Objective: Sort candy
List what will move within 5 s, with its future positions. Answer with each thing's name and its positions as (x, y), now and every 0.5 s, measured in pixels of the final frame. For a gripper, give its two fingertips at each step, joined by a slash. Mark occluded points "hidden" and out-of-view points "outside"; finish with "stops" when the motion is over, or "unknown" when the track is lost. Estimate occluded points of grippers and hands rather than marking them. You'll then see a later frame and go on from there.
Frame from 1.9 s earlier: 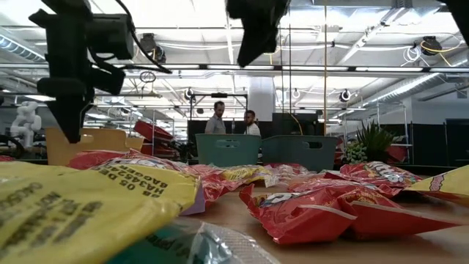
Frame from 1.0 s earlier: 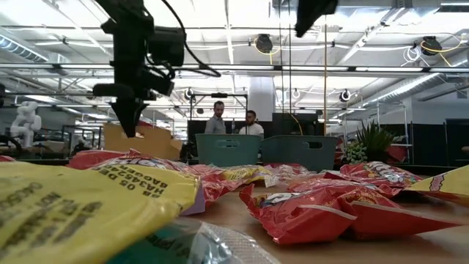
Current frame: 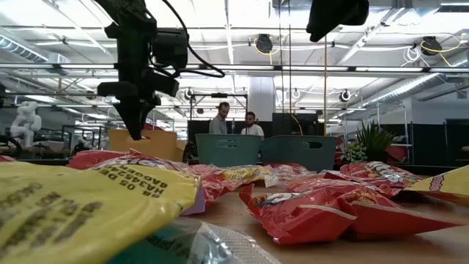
small clear-wrapped candy: hidden hidden hidden hidden hidden hidden hidden hidden hidden (222, 116) (226, 95)
robot's left gripper: (137, 141)/(136, 141) (139, 140)/(135, 141) (148, 94)/(147, 92) (122, 36)/(121, 27) (123, 68)/(121, 61) (140, 69)/(139, 63) (138, 68)/(133, 61) (129, 74)/(122, 66) (123, 83)/(116, 76) stops
robot's right gripper: (309, 35)/(312, 42) (308, 30)/(312, 38) (302, 48)/(307, 53) (267, 71)/(275, 80) (242, 65)/(256, 82) (230, 83)/(245, 96) (184, 120)/(201, 125) (208, 165)/(226, 164) (212, 174)/(215, 174) (218, 117)/(218, 117) (219, 90)/(219, 90)

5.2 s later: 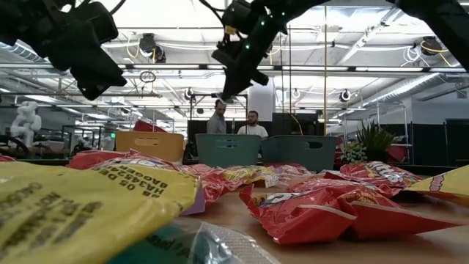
small teal wrapped candy: hidden hidden hidden hidden hidden hidden hidden hidden (136, 125) (225, 83) hidden
robot's left gripper: (124, 83)/(119, 73) (138, 71)/(136, 61) (133, 89)/(132, 75) (133, 95)/(132, 79) (134, 90)/(125, 79) (125, 107)/(113, 99) (124, 153)/(112, 154) (112, 181)/(103, 185) (137, 120)/(137, 120) (225, 82)/(225, 82) (225, 102)/(227, 103)
robot's right gripper: (223, 100)/(225, 101) (227, 105)/(236, 106) (240, 93)/(251, 97) (263, 73)/(275, 79) (322, 69)/(335, 81) (365, 101)/(371, 109) (390, 100)/(385, 106) (425, 101)/(411, 105) (406, 97)/(401, 100) (396, 95)/(401, 101) (381, 93)/(396, 101)

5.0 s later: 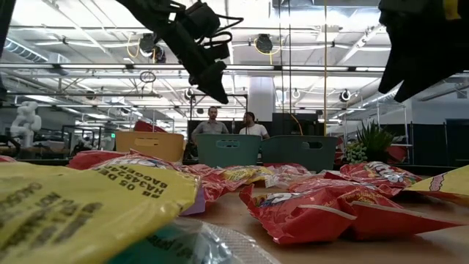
small red wrapped candy: hidden hidden hidden hidden hidden (332, 144) (257, 80) (228, 103) hidden hidden hidden
robot's left gripper: (225, 102)/(227, 103) (221, 97)/(224, 97) (199, 75)/(201, 70) (157, 39)/(157, 29) (146, 37)/(145, 27) (146, 38)/(145, 28) (147, 37)/(144, 30) (141, 39)/(136, 30) (125, 48)/(121, 39) (122, 49)/(116, 41) (126, 52)/(121, 45)
robot's right gripper: (381, 93)/(396, 101) (374, 97)/(386, 101) (348, 102)/(354, 104) (354, 127)/(344, 129) (354, 184)/(338, 183) (336, 148)/(335, 148) (247, 73)/(247, 73) (230, 116)/(232, 117) (233, 106)/(242, 109) (271, 66)/(278, 73) (335, 69)/(334, 85)

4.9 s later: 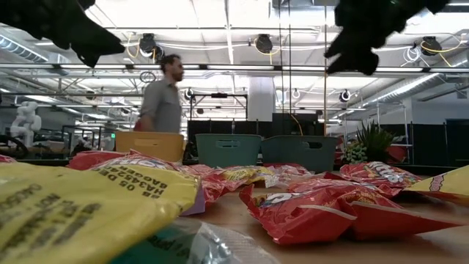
red Skittles packet: (380, 176) (380, 176) (380, 176) (387, 178) (386, 181) (361, 149) (321, 112) (333, 155) (310, 112) (298, 123) hidden
robot's right gripper: (324, 59)/(325, 74) (361, 104)/(353, 117) (381, 132)/(369, 144) (377, 140)/(363, 160) (372, 194)/(370, 199) (336, 133)/(336, 133) (312, 114)/(312, 114) (334, 163)/(335, 163) (303, 96)/(303, 96) (297, 112)/(298, 112) (287, 121)/(297, 122)

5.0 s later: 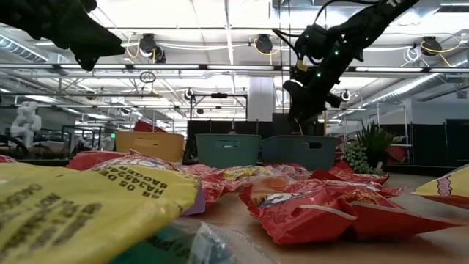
small red wrapped candy: hidden hidden hidden hidden hidden hidden hidden hidden hidden (194, 99) (226, 87)
robot's left gripper: (125, 52)/(121, 44) (125, 52)/(121, 44) (131, 36)/(127, 27) (132, 39)/(127, 24) (136, 58)/(132, 42) (158, 113)/(163, 108) (164, 147)/(174, 148) (146, 173)/(155, 176) (153, 159)/(153, 159) (195, 96)/(196, 95) (227, 86)/(228, 85)
robot's right gripper: (287, 121)/(297, 122) (292, 125)/(304, 126) (313, 106)/(329, 113) (334, 89)/(352, 98) (354, 95)/(375, 102) (371, 105)/(385, 108) (382, 101)/(390, 104) (384, 100)/(392, 104) (372, 96)/(383, 101) (392, 136)/(397, 141) (391, 132)/(396, 140)

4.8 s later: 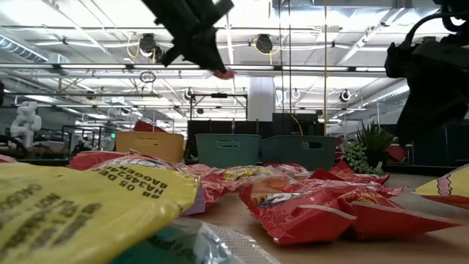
small red wrapped candy: (224, 74) (229, 106) hidden hidden hidden hidden hidden hidden hidden hidden hidden
pinkish-red candy packet: (287, 171) (287, 171) (287, 171) (287, 171) (287, 171) (287, 171) (288, 168) (288, 162) (288, 119) (288, 94) hidden
robot's left gripper: (224, 74)/(225, 74) (227, 107)/(229, 106) (223, 113)/(228, 110) (224, 86)/(228, 81) (186, 78)/(189, 69) (169, 78)/(168, 67) (157, 54)/(151, 42) (133, 70)/(122, 59) (136, 60)/(126, 48) (134, 56)/(123, 44) (132, 65)/(121, 53)
robot's right gripper: (396, 136)/(400, 144) (386, 131)/(395, 141) (372, 128)/(385, 138) (363, 120)/(370, 129) (330, 101)/(333, 111) (299, 133)/(301, 135) (283, 167)/(285, 165) (291, 175)/(292, 175) (295, 119)/(295, 119) (287, 85)/(287, 85) (289, 103)/(295, 105)

